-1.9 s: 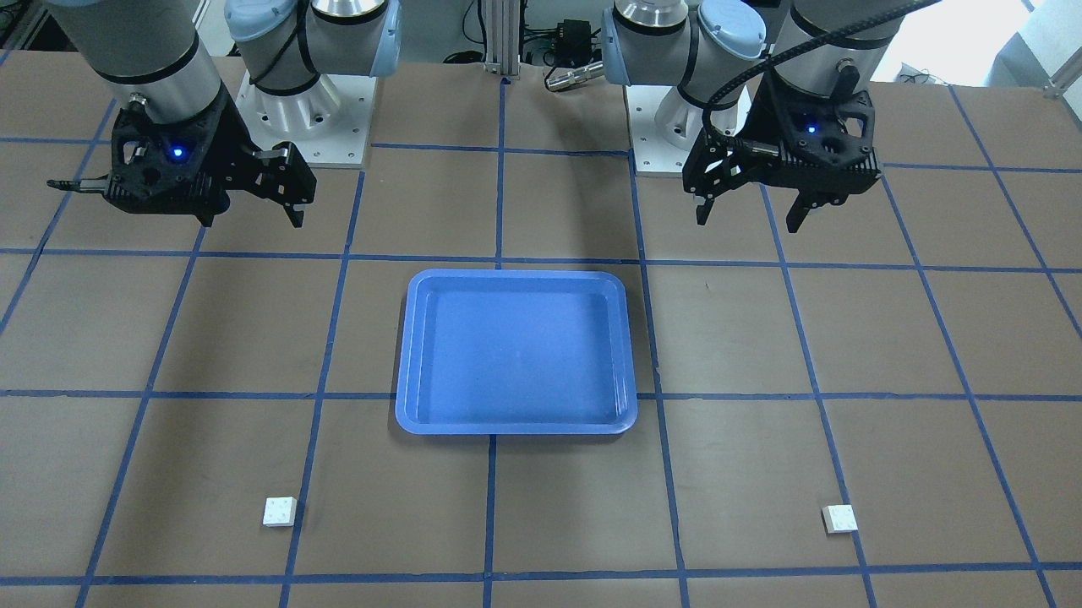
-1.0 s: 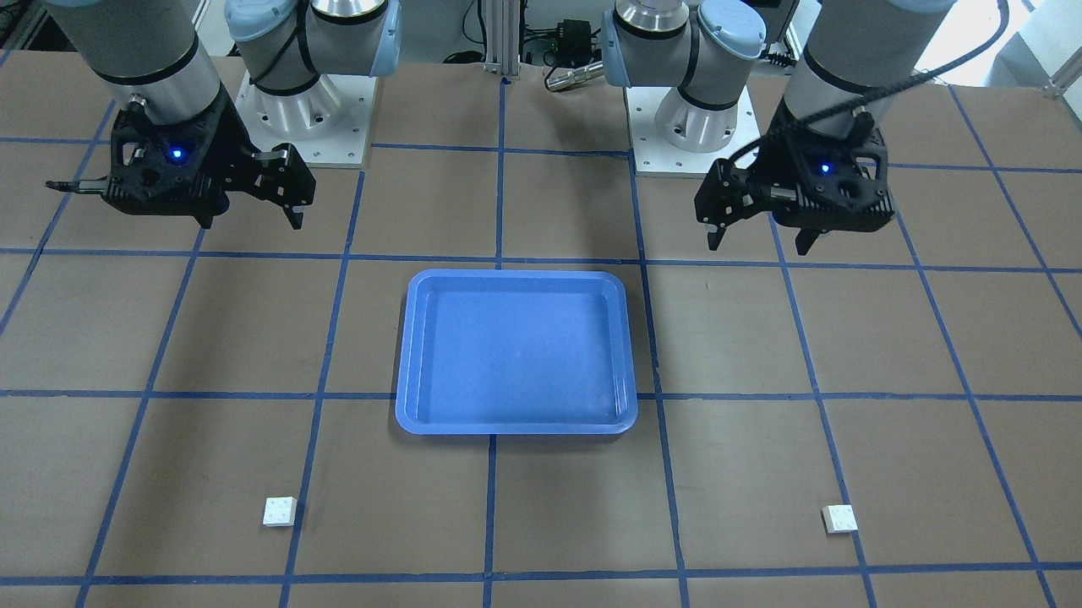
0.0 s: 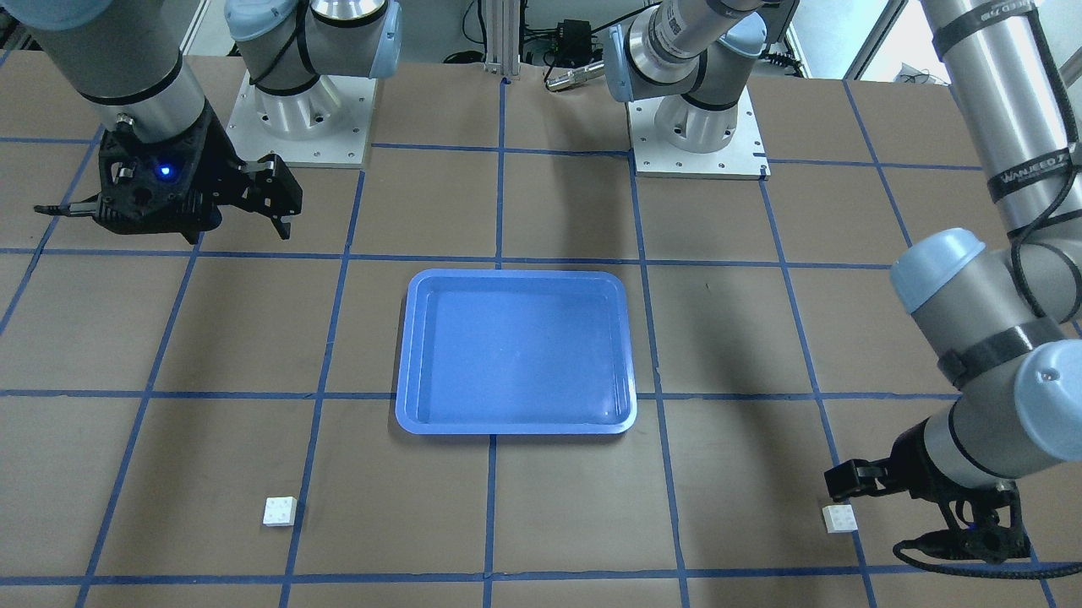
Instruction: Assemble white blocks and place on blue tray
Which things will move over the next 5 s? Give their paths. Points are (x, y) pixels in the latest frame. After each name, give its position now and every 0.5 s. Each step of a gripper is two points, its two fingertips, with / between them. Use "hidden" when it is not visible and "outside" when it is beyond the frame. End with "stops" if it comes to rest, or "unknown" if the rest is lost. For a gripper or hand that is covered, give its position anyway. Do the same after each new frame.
white block: (839, 519) (839, 519) (839, 519) (838, 519) (828, 512) (788, 460) hidden hidden hidden hidden hidden
robot's left gripper: (907, 485)/(836, 488) (885, 520)/(821, 523) (872, 515)/(811, 517) (857, 519)/(819, 520) (848, 521)/(825, 521) (821, 480)/(797, 480) (721, 395)/(697, 393) (594, 350)/(569, 349) (553, 350)/(530, 351) (548, 352)/(526, 354) (539, 347)/(517, 349)
robot's right gripper: (286, 233)/(204, 237) (241, 302)/(158, 327) (220, 370)/(142, 414) (232, 410)/(170, 469) (243, 436)/(199, 503) (251, 450)/(215, 517) (245, 463)/(214, 532) (248, 476)/(221, 547) (260, 464)/(236, 533) (262, 462)/(238, 532) (266, 465)/(245, 534)

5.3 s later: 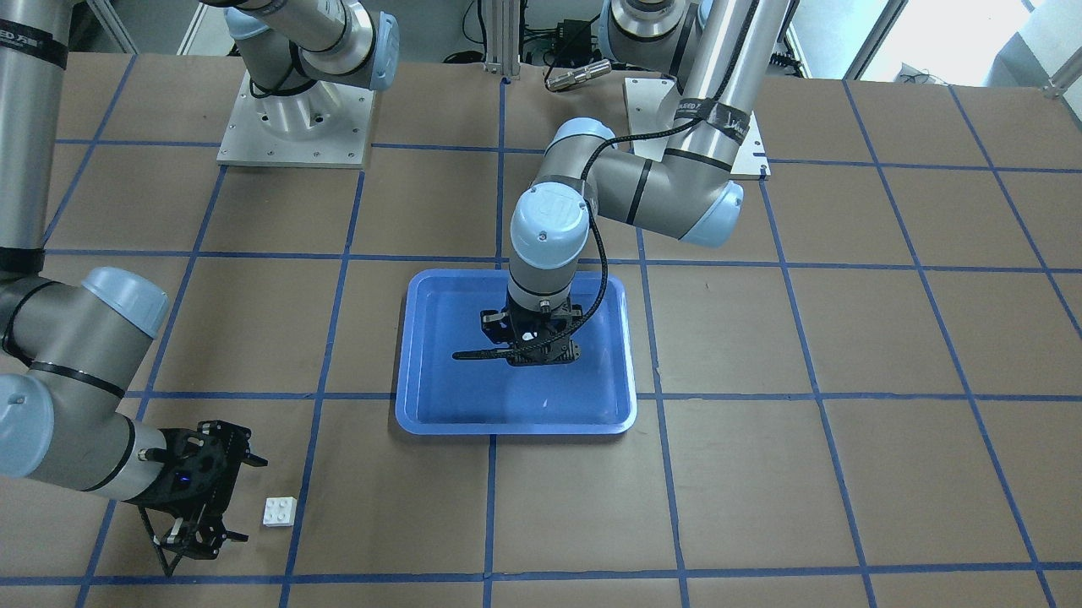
white block: (279, 512) (279, 512) (280, 510) (282, 506) (283, 503) (292, 479) (306, 443) (369, 402) (431, 362) (461, 348) (478, 342)
robot's left gripper: (540, 346)/(512, 348) (553, 343)/(499, 346) (598, 356)/(540, 360) (598, 346)/(575, 348) (582, 347)/(581, 347) (567, 351)/(567, 351) (563, 349)/(563, 350) (558, 345)/(557, 345) (563, 344)/(563, 344) (558, 341)/(558, 341) (553, 341)/(552, 341)
robot's right gripper: (267, 468)/(248, 537) (275, 469)/(258, 538) (280, 471)/(264, 537) (283, 479)/(270, 532) (283, 492)/(276, 518) (282, 477)/(276, 504) (299, 436)/(292, 463) (362, 374)/(355, 399) (425, 352)/(420, 374) (463, 334)/(461, 355) (476, 331)/(475, 351)

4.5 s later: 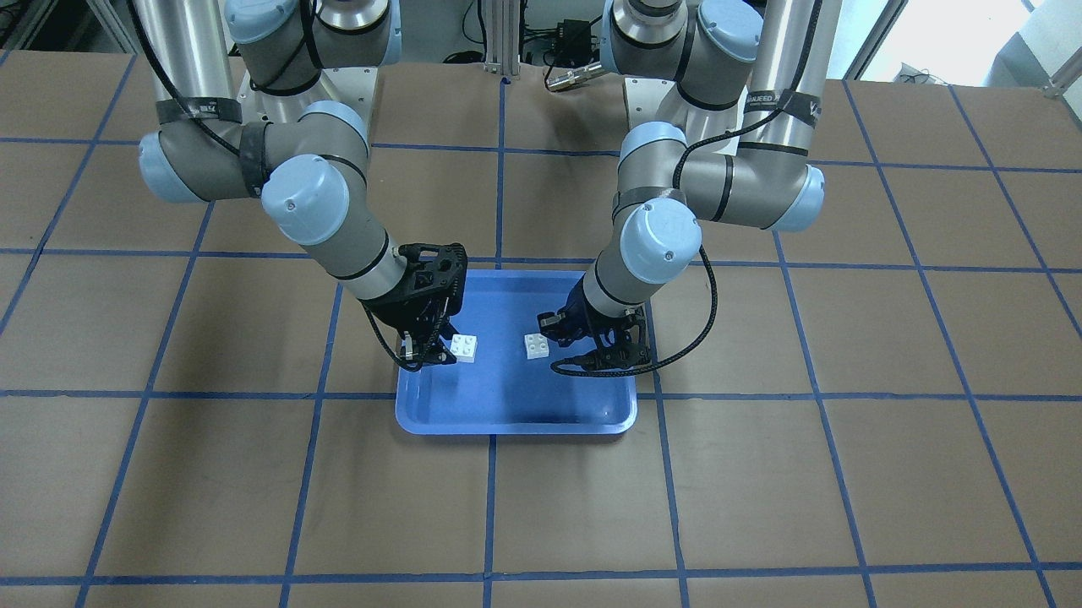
white block: (462, 348) (478, 342) (492, 341) (505, 341) (506, 344) stops
robot's right gripper: (463, 334)/(461, 355) (477, 331)/(476, 351) (488, 331)/(487, 351) (499, 331)/(499, 351) (500, 335)/(500, 355) (500, 336)/(500, 356) (500, 336)/(500, 356) (500, 338)/(500, 358) (500, 338)/(500, 358) (501, 331)/(500, 364) (500, 323)/(496, 369)

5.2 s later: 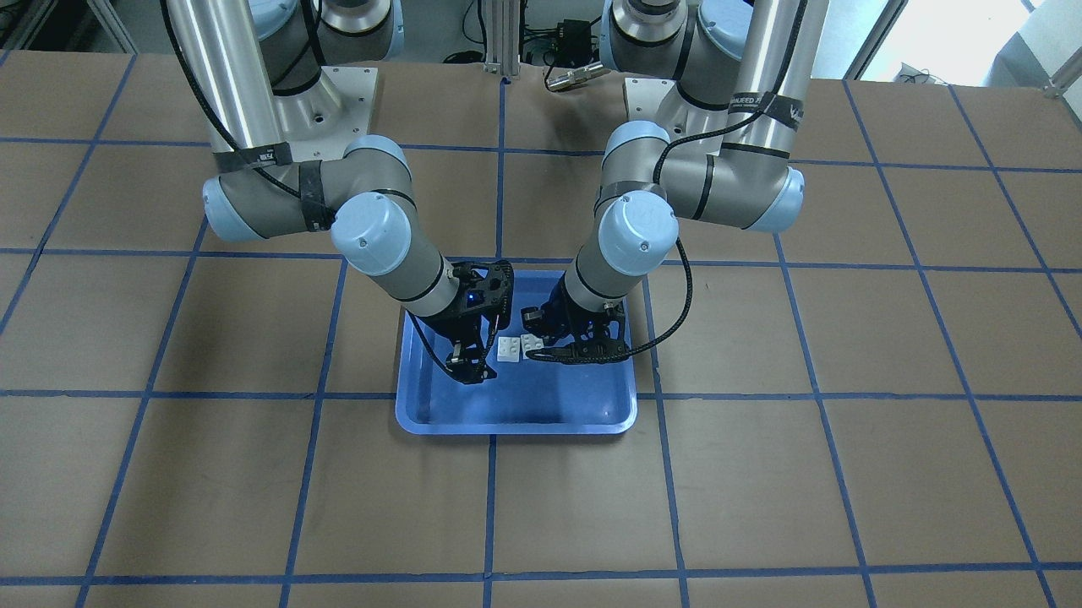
robot's left gripper: (545, 343)/(545, 343) (542, 348)/(542, 348) (544, 349)/(544, 349) (548, 345)/(547, 345) (548, 344)/(547, 344) (547, 346)/(547, 346) (542, 344)/(542, 344) (539, 343)/(539, 343) (554, 350)/(553, 350) (629, 346)/(629, 346) (672, 290)/(654, 290)
robot's right gripper: (498, 321)/(491, 374) (479, 322)/(455, 375) (426, 312)/(376, 354) (349, 293)/(279, 315) (307, 264)/(231, 267) (288, 224)/(212, 214) (287, 209)/(210, 196) (287, 199)/(211, 186) (299, 197)/(222, 184) stops

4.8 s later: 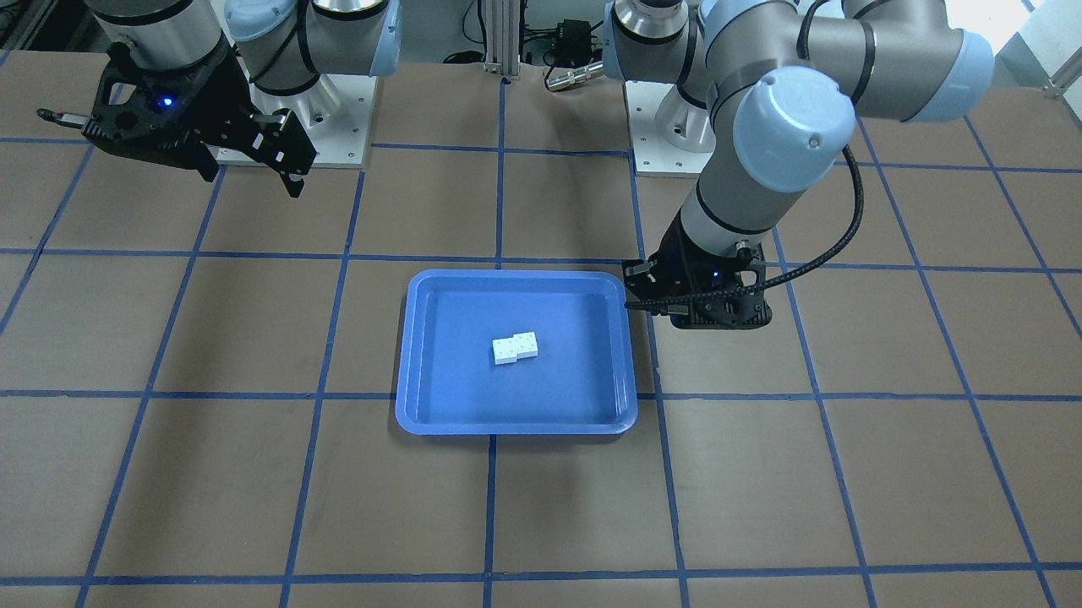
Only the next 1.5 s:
robot's left gripper: (658, 310)/(654, 310) (700, 272)/(652, 272) (741, 253)/(662, 250) (790, 248)/(708, 245)

